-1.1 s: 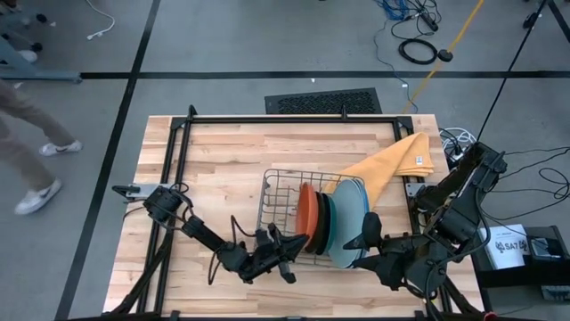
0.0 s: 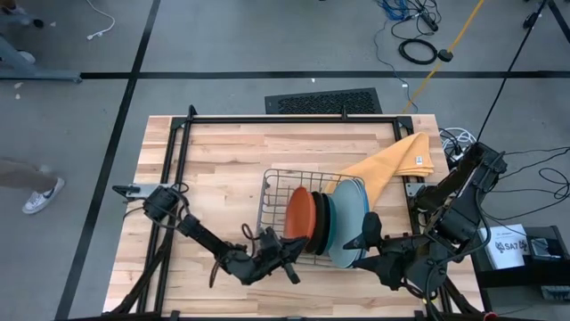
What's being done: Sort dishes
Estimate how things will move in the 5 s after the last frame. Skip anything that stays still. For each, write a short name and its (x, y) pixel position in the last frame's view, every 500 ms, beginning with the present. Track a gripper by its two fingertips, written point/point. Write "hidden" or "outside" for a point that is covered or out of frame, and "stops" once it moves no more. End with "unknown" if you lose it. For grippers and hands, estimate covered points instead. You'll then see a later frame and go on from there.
robot's left gripper: (308, 239)/(308, 239) (310, 238)/(310, 239) (314, 235)/(317, 239) (306, 234)/(309, 240) (279, 241)/(280, 243) (278, 242)/(278, 242) (284, 210)/(284, 210) (265, 192)/(265, 192) (237, 182)/(237, 182) (235, 183)/(235, 183) (237, 191)/(237, 191)
robot's right gripper: (351, 264)/(344, 248) (351, 264)/(344, 248) (351, 264)/(344, 248) (352, 267)/(345, 250) (359, 263)/(359, 260) (381, 258)/(381, 258) (394, 217)/(394, 217) (390, 197)/(390, 197) (386, 197)/(386, 197) (380, 205)/(380, 205) (375, 211)/(375, 211)

